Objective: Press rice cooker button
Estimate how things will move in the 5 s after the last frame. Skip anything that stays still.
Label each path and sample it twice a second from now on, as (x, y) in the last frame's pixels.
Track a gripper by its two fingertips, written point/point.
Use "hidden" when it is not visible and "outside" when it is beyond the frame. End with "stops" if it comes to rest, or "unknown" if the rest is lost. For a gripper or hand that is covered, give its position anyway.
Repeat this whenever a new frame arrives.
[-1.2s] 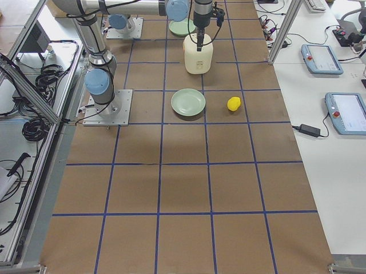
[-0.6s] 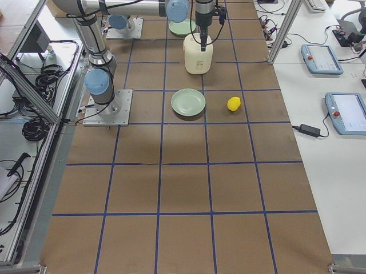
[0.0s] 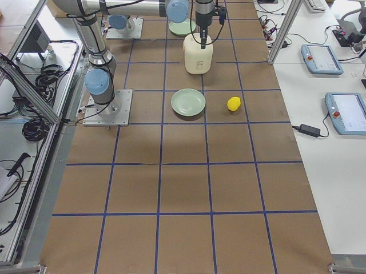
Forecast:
black robot gripper: (203, 49)/(203, 48) (205, 45)/(205, 44) (207, 41)/(207, 40) (209, 38)/(209, 37) (208, 42)/(208, 41) (208, 45)/(208, 44) (207, 46)/(207, 45) (206, 47)/(206, 46) stops

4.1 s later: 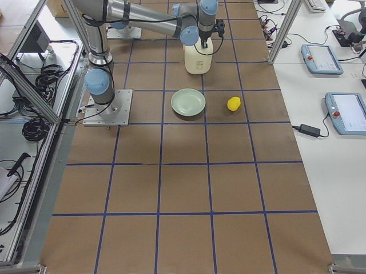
white rice cooker lid: (198, 43) (198, 43) (198, 43) (198, 43) (198, 35) (198, 26) stops
black robot gripper: (205, 49)/(205, 47) (205, 49)/(205, 48) (205, 49)/(205, 48) (205, 50)/(205, 49) (201, 46)/(201, 44) (197, 42)/(197, 41) (195, 46)/(195, 45) (192, 50)/(192, 49) (192, 52)/(192, 51) (196, 50)/(196, 48) (200, 47)/(200, 46)

